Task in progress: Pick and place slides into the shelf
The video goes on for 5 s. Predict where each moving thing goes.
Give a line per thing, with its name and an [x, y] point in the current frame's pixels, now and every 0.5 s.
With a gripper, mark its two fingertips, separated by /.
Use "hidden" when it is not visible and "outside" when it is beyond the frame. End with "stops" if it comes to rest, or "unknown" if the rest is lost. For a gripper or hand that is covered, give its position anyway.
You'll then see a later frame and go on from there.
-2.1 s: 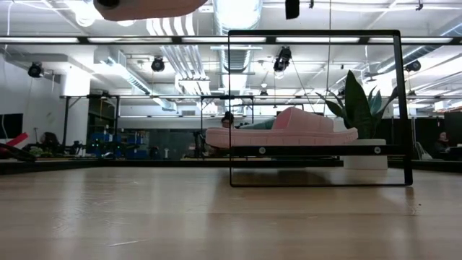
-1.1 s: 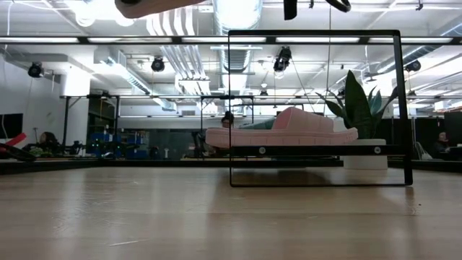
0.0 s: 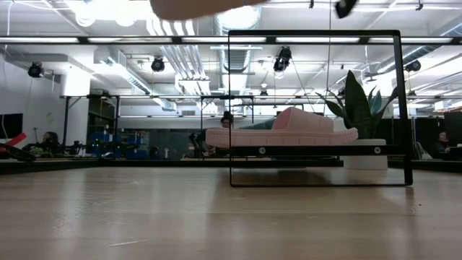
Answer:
pink slide sandal: [211, 0] [263, 35] [277, 59] [291, 83] [305, 107] [307, 110] [309, 114] [310, 114] [308, 110] stops
robot's right gripper: outside [320, 14]/[319, 13] [347, 34]/[345, 33] [361, 54]/[359, 54] [375, 91]/[373, 90] [388, 129]/[385, 129] [393, 115]/[375, 118] [395, 105]/[371, 113] [396, 101]/[375, 112] [403, 104]/[382, 118] [409, 84]/[386, 101]

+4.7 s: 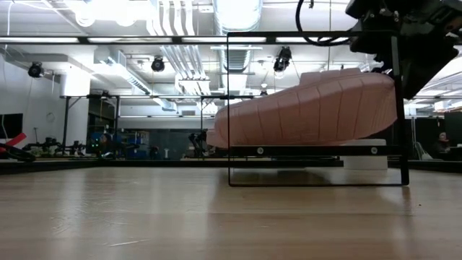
pink slide sandal: [308, 110] [308, 110] [309, 115] [310, 119] [310, 123] stops
robot's left gripper: outside outside outside outside outside outside [162, 15]/[158, 8] [147, 52]/[147, 52] [122, 68]/[122, 68] [109, 64]/[109, 64] [110, 65]/[110, 65]
robot's right gripper: [403, 98]/[382, 112] [407, 75]/[385, 91] [381, 70]/[360, 83] [393, 104]/[384, 109] [401, 125]/[393, 128] [367, 86]/[361, 89] [342, 24]/[342, 26] [341, 31]/[340, 33] [340, 31]/[339, 33] [346, 37]/[345, 39] [360, 60]/[359, 61]

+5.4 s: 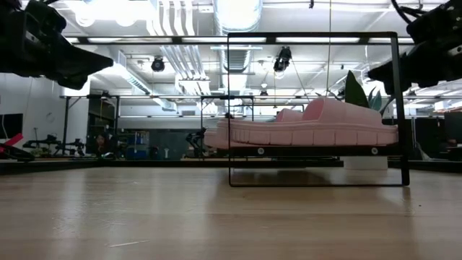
robot's right gripper: [370, 74]/[369, 75] [371, 57]/[370, 58] stops

